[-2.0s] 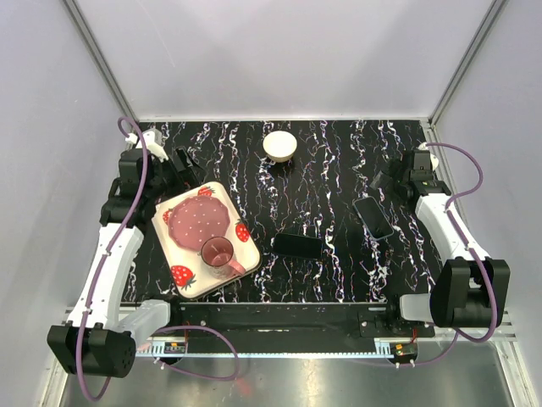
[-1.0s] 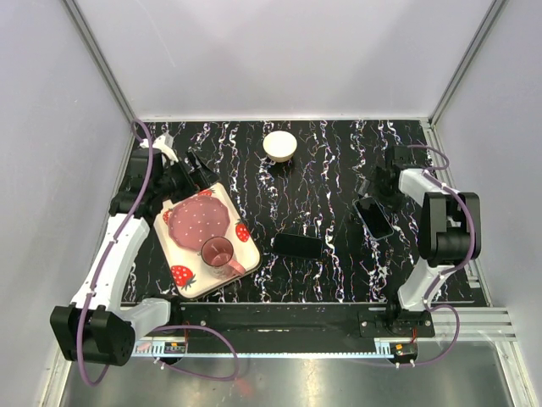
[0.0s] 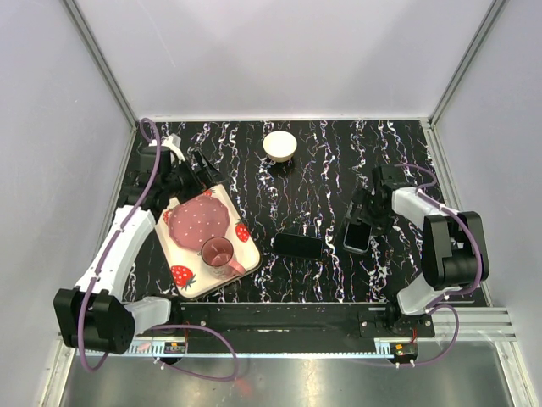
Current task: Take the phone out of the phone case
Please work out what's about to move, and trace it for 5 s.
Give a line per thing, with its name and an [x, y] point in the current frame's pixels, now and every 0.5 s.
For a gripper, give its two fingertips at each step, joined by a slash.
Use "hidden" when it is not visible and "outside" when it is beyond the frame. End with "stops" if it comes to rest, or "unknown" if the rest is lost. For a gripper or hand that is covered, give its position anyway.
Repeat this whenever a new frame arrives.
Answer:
teal phone: [359, 231] [359, 231] [353, 229] [340, 219] [335, 218] [334, 217] [310, 180] [296, 154] [295, 158] [292, 157] [287, 151]
clear phone case: [359, 231] [359, 231] [353, 229] [340, 219] [335, 218] [334, 217] [310, 180] [296, 154] [295, 158] [292, 157] [287, 151]
robot's left gripper: [204, 190]/[225, 177] [211, 194]/[232, 182] [234, 186]/[257, 179] [290, 210]/[309, 201] [310, 210]/[328, 201] [331, 211]/[335, 210] [306, 188]/[307, 187] [295, 145]/[295, 144] [294, 151]/[294, 150] [293, 150]/[293, 149] [288, 146]/[288, 145]
robot's right gripper: [347, 223]/[371, 233] [346, 231]/[372, 238] [343, 230]/[363, 237] [328, 219]/[345, 227] [322, 217]/[339, 226] [322, 217]/[339, 225] [325, 189]/[346, 198] [316, 172]/[325, 180] [312, 173]/[313, 177] [307, 176]/[307, 177] [305, 169]/[305, 170]

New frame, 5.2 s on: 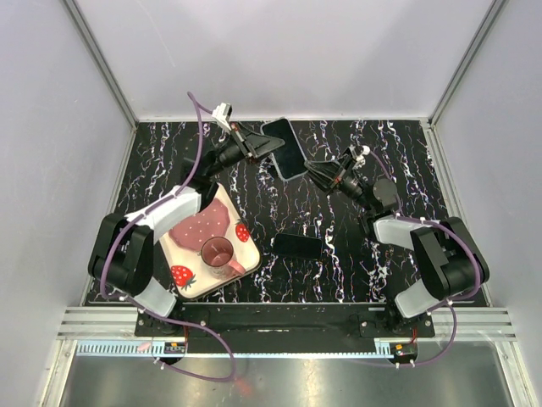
teal phone: [285, 149] [272, 136] [270, 134] [268, 132] [268, 129] [268, 122] [271, 118] [273, 120] [273, 124] [281, 135] [291, 146]
clear phone case: [285, 149] [272, 136] [270, 134] [268, 132] [268, 129] [268, 122] [271, 118] [273, 120] [273, 124] [281, 135] [291, 146]
robot's left gripper: [284, 141]/[284, 141] [268, 128]/[268, 128] [267, 127]/[267, 126] [265, 124]/[265, 123] [263, 121]/[262, 120] [263, 114]/[262, 113] [266, 107]/[265, 106] [269, 112]/[269, 111] [271, 115]/[271, 114] [280, 124]/[279, 123] [293, 142]/[292, 137]
robot's right gripper: [304, 163]/[303, 165] [295, 144]/[294, 145] [295, 143]/[293, 145] [294, 139]/[292, 140] [291, 135]/[290, 137] [291, 128]/[290, 129] [293, 127]/[292, 128] [293, 133]/[291, 134] [291, 136]/[289, 139] [283, 143]/[282, 146] [295, 156]/[294, 156]

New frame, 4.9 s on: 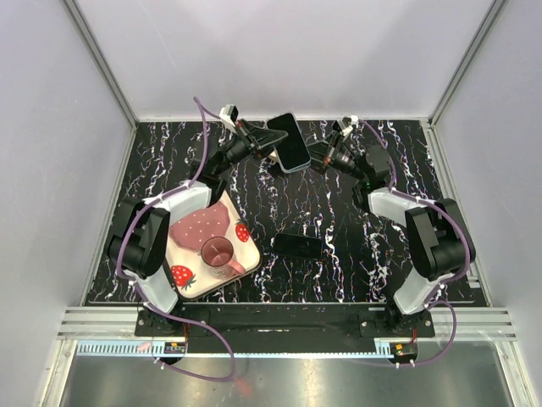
teal phone: [289, 142] [304, 162] [332, 169] [336, 197] [335, 213] [332, 212] [327, 208] stops
clear phone case: [289, 142] [304, 162] [332, 169] [336, 197] [335, 213] [332, 212] [328, 208] stops
robot's left gripper: [289, 135]/[289, 134] [307, 169]/[308, 155] [288, 176]/[303, 167] [290, 203]/[313, 199] [300, 210]/[322, 205] [312, 214]/[333, 210] [314, 212]/[330, 210] [312, 211]/[329, 209] stops
robot's right gripper: [291, 152]/[291, 153] [308, 169]/[308, 169] [336, 174]/[337, 174] [339, 208]/[340, 208] [337, 223]/[338, 223] [332, 221]/[333, 221] [328, 219]/[328, 219] stops

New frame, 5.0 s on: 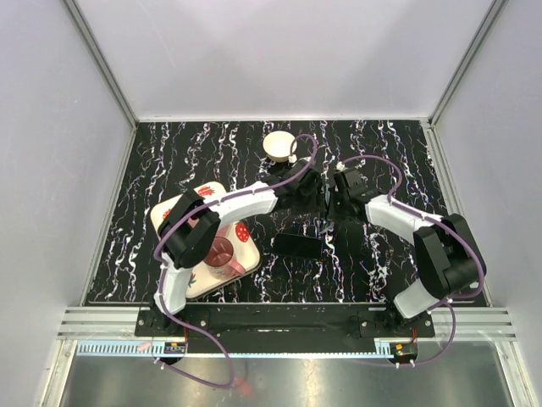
teal phone: [326, 209] [314, 211] [316, 205] [315, 206] [314, 209] [313, 210] [313, 210] [308, 204] [300, 198] [297, 194] [291, 186]
clear phone case: [327, 209] [315, 211] [317, 205] [318, 206] [318, 209] [318, 209] [318, 209] [326, 210] [341, 220] [352, 200] [372, 191]
robot's left gripper: [309, 211]/[326, 209] [299, 213]/[316, 209] [291, 205]/[307, 206] [300, 205]/[316, 214] [297, 198]/[313, 206] [301, 204]/[314, 213] [301, 205]/[314, 213] [314, 203]/[314, 203] [295, 200]/[295, 200] [286, 191]/[286, 191] [278, 182]/[279, 182]
robot's right gripper: [326, 219]/[327, 219] [315, 220]/[316, 220] [319, 214]/[319, 214] [317, 213]/[318, 213] [318, 216]/[319, 216] [316, 216]/[317, 216] [316, 215]/[317, 215] [321, 209]/[322, 209] [343, 228]/[344, 228] [355, 200]/[356, 200] [363, 176]/[382, 193]

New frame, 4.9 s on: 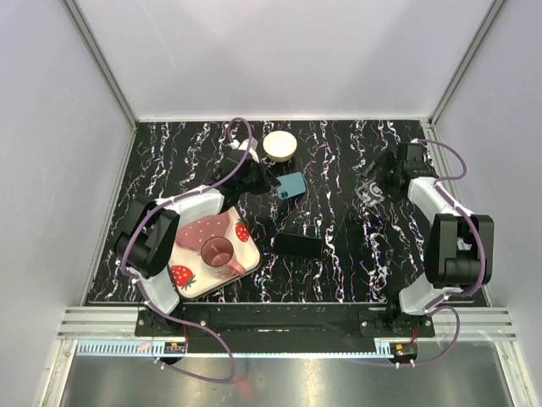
black phone in black case: [298, 246] [298, 246] [298, 246] [294, 251] [290, 255] [288, 255] [291, 255] [296, 251] [293, 247] [292, 244] [288, 236]
robot's left gripper: [278, 183]/[278, 183] [271, 191]/[284, 187] [251, 177]/[275, 172] [238, 183]/[264, 178] [228, 180]/[253, 173] [230, 181]/[255, 175] [237, 213]/[260, 207] [256, 230]/[276, 222] [262, 235]/[282, 226] [272, 239]/[289, 229] [282, 241]/[292, 234]
robot's right gripper: [362, 176]/[382, 193] [337, 200]/[359, 213] [302, 222]/[326, 228] [286, 244]/[310, 246] [287, 273]/[313, 264] [281, 271]/[306, 260] [286, 268]/[304, 261] [288, 261]/[309, 260] [285, 258]/[306, 258] [283, 252]/[304, 255] [279, 245]/[299, 249]

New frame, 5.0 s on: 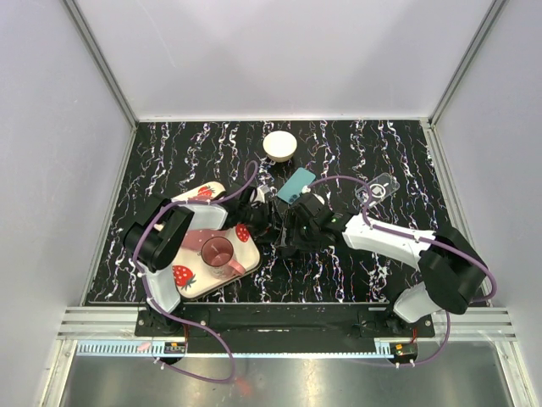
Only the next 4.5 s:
black phone in black case: [288, 235] [286, 235] [274, 215] [265, 178] [259, 172] [257, 166] [251, 160] stops
robot's left gripper: [283, 240]/[291, 235] [289, 234]/[290, 233] [276, 206]/[277, 205] [269, 172]/[270, 171] [265, 166]/[265, 165] [261, 158]/[261, 157] [255, 150]/[254, 149] stops
robot's right gripper: [279, 245]/[299, 249] [278, 243]/[299, 248] [288, 209]/[308, 217] [279, 199]/[283, 203] [276, 197]/[276, 197] [273, 189]/[273, 189] [271, 179]/[271, 179] stops

